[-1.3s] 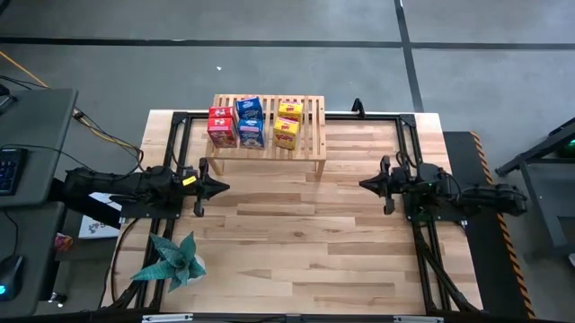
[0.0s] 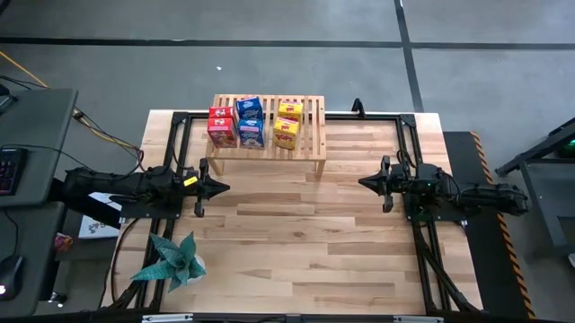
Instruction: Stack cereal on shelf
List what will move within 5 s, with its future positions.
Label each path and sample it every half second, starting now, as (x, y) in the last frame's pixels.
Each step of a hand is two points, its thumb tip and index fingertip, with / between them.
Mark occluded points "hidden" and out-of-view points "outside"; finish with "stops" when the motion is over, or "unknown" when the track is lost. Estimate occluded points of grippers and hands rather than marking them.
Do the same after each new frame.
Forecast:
human hand: outside outside (0, 286)/(8, 265) (0, 283)/(15, 262) (0, 284)/(18, 260) (0, 280)/(18, 259) (1, 270)/(17, 258) (1, 259)/(15, 256) (1, 264)/(16, 256) (0, 272)/(14, 257) (0, 269)/(14, 257)

